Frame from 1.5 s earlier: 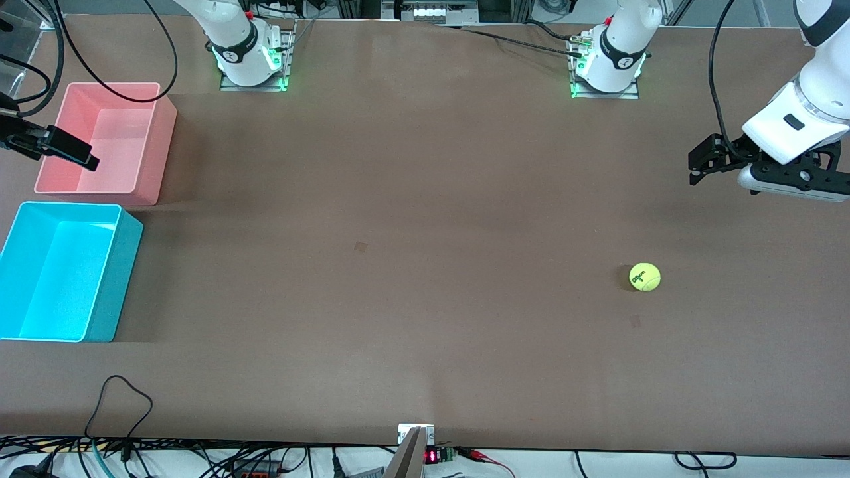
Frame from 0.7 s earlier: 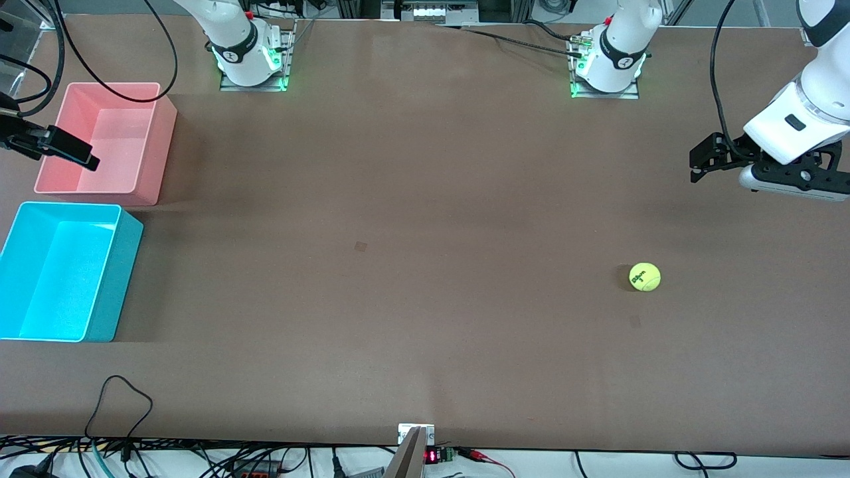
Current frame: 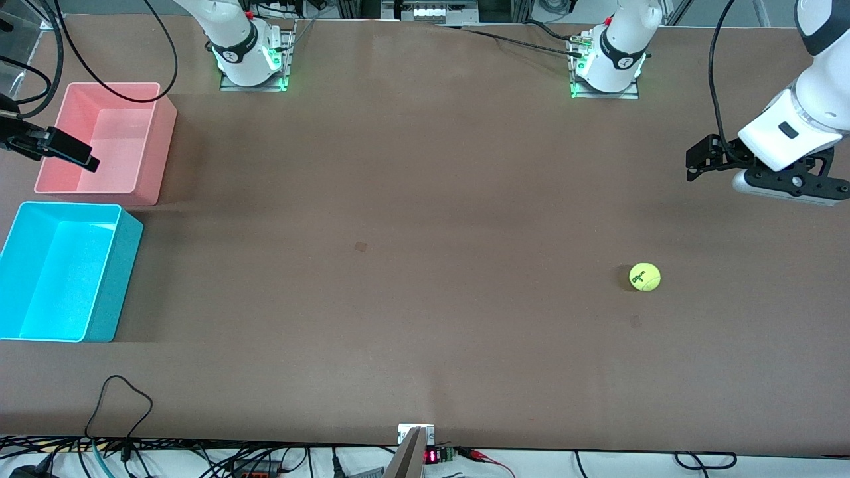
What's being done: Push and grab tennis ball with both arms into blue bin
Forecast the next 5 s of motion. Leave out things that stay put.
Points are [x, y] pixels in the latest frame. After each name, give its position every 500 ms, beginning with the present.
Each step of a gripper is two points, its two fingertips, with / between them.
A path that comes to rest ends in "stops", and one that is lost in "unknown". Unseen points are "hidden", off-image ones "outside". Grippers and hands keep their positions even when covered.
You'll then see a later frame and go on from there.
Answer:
yellow-green tennis ball: [644, 276] [644, 276] [644, 276] [644, 276] [644, 276] [644, 276] [620, 278] [540, 283] [433, 291] [339, 297] [260, 300]
robot's left gripper: [692, 178]/[746, 186] [696, 189]/[718, 193] [720, 180]/[720, 180] [730, 214]/[730, 215] [706, 258]/[707, 259] [687, 270]/[688, 270] [661, 274]/[661, 275] [572, 276]/[573, 276] [580, 272]/[580, 273] [588, 269]/[588, 269] [630, 267]/[630, 267]
robot's right gripper: [43, 157]/[94, 167] [47, 160]/[97, 170] [53, 163]/[103, 173] [72, 173]/[121, 182] [102, 185]/[148, 190] [127, 179]/[170, 183] [148, 165]/[188, 168] [151, 163]/[191, 166] [150, 171]/[190, 174] [156, 204]/[195, 207] [152, 238]/[193, 240]

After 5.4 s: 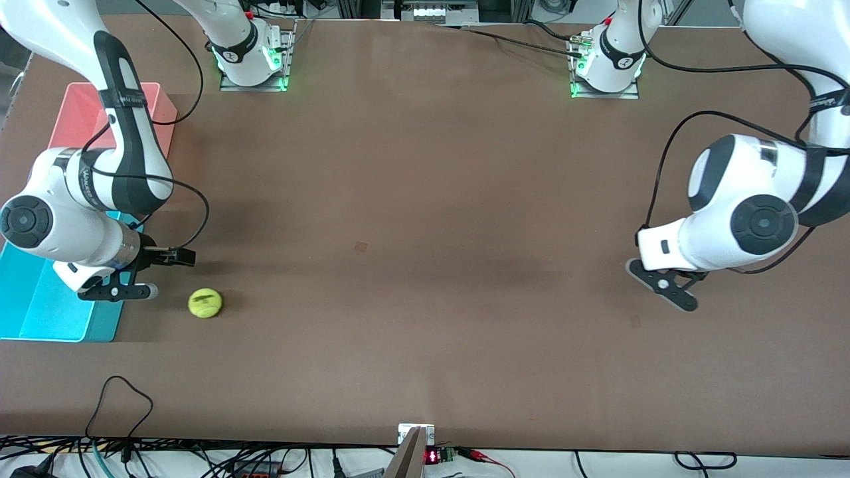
yellow-green tennis ball: [205, 303] [159, 306] [133, 306] [135, 307] stops
robot's left gripper: [646, 252]/[662, 264] [653, 233]/[697, 250] [660, 227]/[706, 243] [676, 233]/[725, 248] [686, 236]/[737, 250] [684, 234]/[734, 248] [697, 212]/[751, 226] [700, 197]/[756, 210] [702, 185]/[760, 196] [704, 171]/[761, 179] [707, 166]/[766, 167]
robot's right gripper: [150, 264]/[190, 263] [134, 287]/[173, 284] [119, 302]/[159, 296] [118, 308]/[157, 302] [114, 310]/[154, 297] [114, 316]/[149, 292] [118, 320]/[146, 290] [121, 325]/[147, 293] [124, 324]/[150, 293] [127, 324]/[150, 295] [130, 321]/[149, 300]

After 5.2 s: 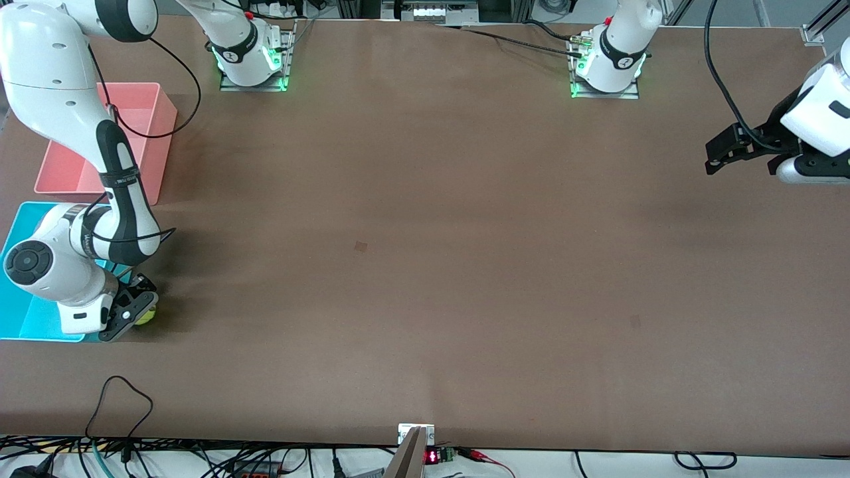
yellow-green tennis ball: [139, 309] [122, 315] [70, 283] [63, 241] [80, 221] [87, 223] stops
robot's left gripper: [710, 170]/[768, 170] [709, 174]/[765, 173] [709, 172]/[763, 171] [701, 162]/[755, 165] [705, 154]/[762, 162] [682, 153]/[738, 164] stops
robot's right gripper: [129, 322]/[150, 302] [108, 327]/[137, 313] [50, 287]/[84, 281] [51, 242]/[80, 242] [70, 221]/[95, 223] [72, 225]/[98, 226] [55, 232]/[92, 234] [18, 252]/[64, 251] [15, 229]/[67, 222] [23, 202]/[75, 192] [47, 187]/[98, 183]

